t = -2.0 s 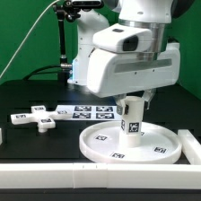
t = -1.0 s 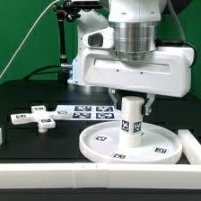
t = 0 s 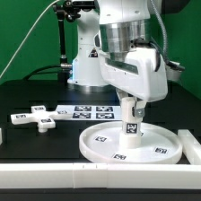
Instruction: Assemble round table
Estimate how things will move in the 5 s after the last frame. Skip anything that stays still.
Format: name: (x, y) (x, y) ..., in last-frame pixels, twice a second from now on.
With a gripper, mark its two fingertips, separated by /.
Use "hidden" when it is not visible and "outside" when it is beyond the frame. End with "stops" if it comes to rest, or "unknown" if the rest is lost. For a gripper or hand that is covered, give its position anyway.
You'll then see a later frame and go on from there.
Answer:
gripper: (128, 110)/(137, 116) (132, 111)/(134, 117) (133, 107)/(143, 115) (127, 108)/(150, 114) (116, 97)/(148, 97) (109, 93)/(142, 92) (94, 93)/(128, 91) (76, 95)/(110, 91) (69, 97)/(98, 93) (67, 99)/(92, 94) (59, 99)/(79, 96)

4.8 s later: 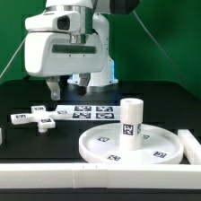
white cross-shaped table base: (42, 118) (42, 118) (42, 118) (42, 118) (42, 118) (41, 118) (41, 118) (47, 110) (58, 97) (83, 79) (107, 72)
gripper: (60, 99)/(79, 95) (58, 100)/(78, 96) (41, 106)/(59, 99) (38, 109)/(54, 102) (35, 117)/(50, 108) (36, 120)/(50, 110) (35, 120)/(50, 110) (36, 120)/(47, 113) (40, 111)/(52, 105) (81, 73)/(96, 70) (87, 73)/(101, 69)

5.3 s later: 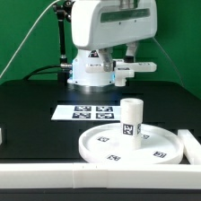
white cross-shaped table base: (121, 70) (123, 72) (133, 75) (131, 82) (132, 86) (132, 88) (131, 93) stops
gripper: (113, 70)/(128, 66) (115, 73)/(129, 68) (125, 75)/(139, 70) (122, 83)/(136, 78) (125, 87)/(138, 82) (124, 88)/(137, 83) (124, 95)/(137, 89) (122, 96)/(135, 89) (122, 96)/(136, 89) (118, 95)/(139, 91) (119, 94)/(143, 92)

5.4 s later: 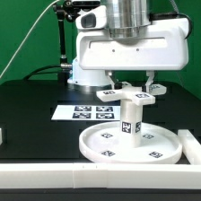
gripper: (121, 93)/(144, 93) (126, 92)/(139, 95) (126, 89)/(144, 93) (125, 85)/(152, 86) (125, 81)/(162, 78) (125, 83)/(159, 78) (127, 84)/(146, 77) (134, 85)/(138, 78) (137, 86)/(130, 78) (139, 92)/(125, 83) (136, 99)/(123, 89)

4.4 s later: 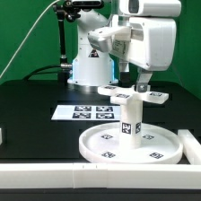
gripper: (140, 90)/(125, 82) (136, 99)/(123, 89) (133, 98)/(125, 91) (129, 98)/(130, 91) (124, 97)/(135, 92) (121, 96)/(140, 93) (121, 95)/(144, 94) (121, 95)/(144, 96) (126, 94)/(141, 98) (129, 94)/(136, 99) (135, 95)/(130, 100)

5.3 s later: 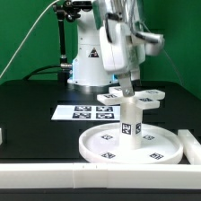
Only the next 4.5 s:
gripper: (136, 92)/(130, 98) (138, 80)/(134, 84) (139, 81)/(155, 84) (137, 83)/(162, 83) (130, 84)/(166, 80) (128, 86)/(162, 80) (128, 85)/(152, 79) (135, 93)/(141, 85) (136, 98)/(138, 89) (125, 100)/(130, 91)

